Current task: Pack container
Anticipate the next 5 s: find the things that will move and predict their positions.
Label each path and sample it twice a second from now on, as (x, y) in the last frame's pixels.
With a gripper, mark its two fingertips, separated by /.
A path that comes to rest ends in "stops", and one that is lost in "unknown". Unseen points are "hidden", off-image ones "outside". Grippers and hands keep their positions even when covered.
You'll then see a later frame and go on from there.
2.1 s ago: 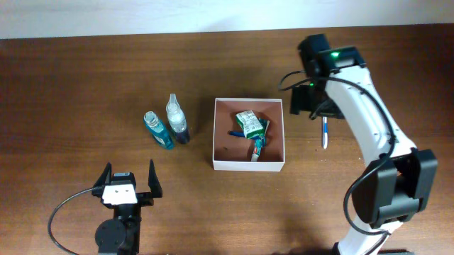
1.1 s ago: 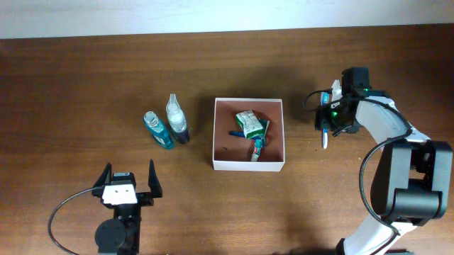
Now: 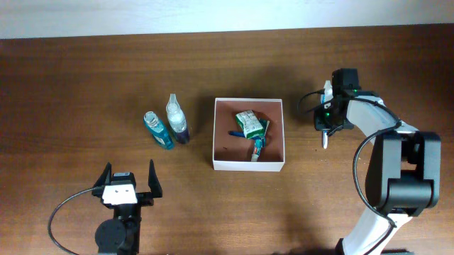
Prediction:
blue and white toothbrush: (325, 120) (325, 126) (325, 126) (325, 126) (325, 126) (325, 126) (325, 126) (325, 126) (325, 126) (325, 128) (326, 130)
robot's right gripper: (322, 125)/(323, 125) (324, 126)/(324, 126) (319, 91)/(333, 92) (314, 104)/(341, 105) (307, 126)/(328, 126) (316, 125)/(331, 126) (316, 126)/(331, 126) (316, 126)/(331, 127) (316, 126)/(331, 127) (321, 126)/(327, 126) (323, 131)/(324, 131)

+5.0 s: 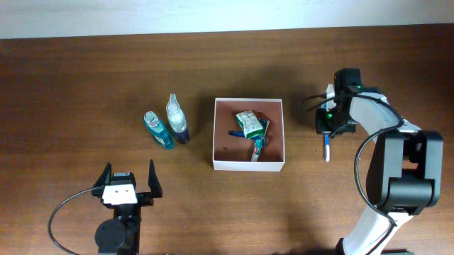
blue and white toothbrush: (326, 131) (321, 115) (294, 112) (276, 120) (268, 132) (268, 130) (268, 133) stops
robot's right gripper: (324, 131)/(324, 131) (320, 113)/(320, 113) (284, 111)/(284, 111) (268, 118)/(268, 118) (265, 132)/(265, 132) (267, 128)/(267, 128) (267, 133)/(267, 133) (263, 131)/(264, 131) (260, 132)/(266, 132) (285, 100)/(311, 103) (331, 99)/(365, 113)

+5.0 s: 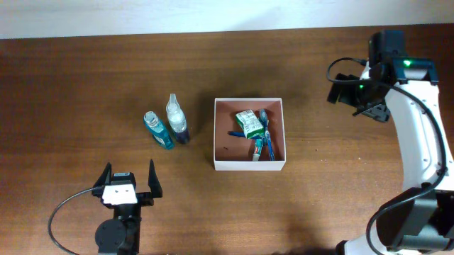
robot's left gripper: (111, 163)/(150, 161) (111, 163)/(150, 161) (112, 163)/(150, 161) (112, 163)/(150, 161) (117, 161)/(155, 160) (104, 140)/(148, 141) (114, 128)/(156, 128) (121, 131)/(158, 126) (131, 124)/(160, 118) (141, 117)/(166, 113) (142, 119)/(166, 115)

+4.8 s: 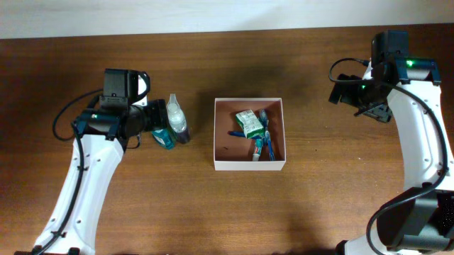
teal mouthwash bottle: (159, 130) (159, 130) (159, 130) (158, 130) (156, 130) (164, 130) (185, 126) (206, 120) (224, 113) (226, 110) (223, 112)
robot's left gripper: (140, 117)/(165, 113) (146, 119)/(164, 116) (147, 119)/(158, 117) (147, 119)/(157, 117) (145, 123)/(155, 122) (145, 117)/(157, 115) (190, 102)/(202, 104) (216, 94)/(226, 99) (223, 92)/(232, 98) (225, 88)/(234, 94) (224, 93)/(232, 99)

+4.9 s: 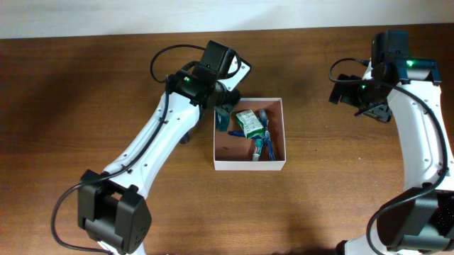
robot's left gripper: (224, 92)/(232, 98) (223, 93)/(232, 99) (215, 89)/(231, 100) (212, 80)/(233, 93) (159, 89)/(184, 88) (160, 100)/(184, 96) (164, 108)/(187, 104) (166, 107)/(185, 104) (170, 107)/(181, 105) (169, 107)/(180, 105) (164, 109)/(175, 107)

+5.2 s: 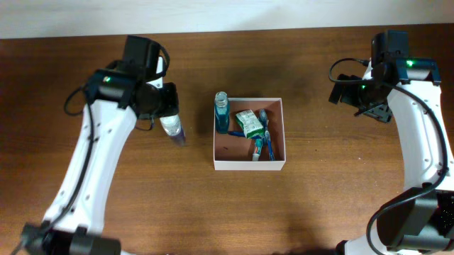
clear pump bottle with dark blue liquid: (170, 123) (204, 138) (220, 136) (223, 129) (225, 131) (224, 137) (222, 139) stops
robot's left gripper: (162, 107)/(174, 105) (194, 114)/(208, 115) (214, 114)/(228, 116) (222, 112)/(235, 114) (224, 114)/(236, 116) (222, 120)/(234, 122) (220, 125)/(232, 127) (216, 125)/(233, 128) (216, 126)/(233, 129) (179, 103)/(203, 102) (127, 103)/(163, 93)

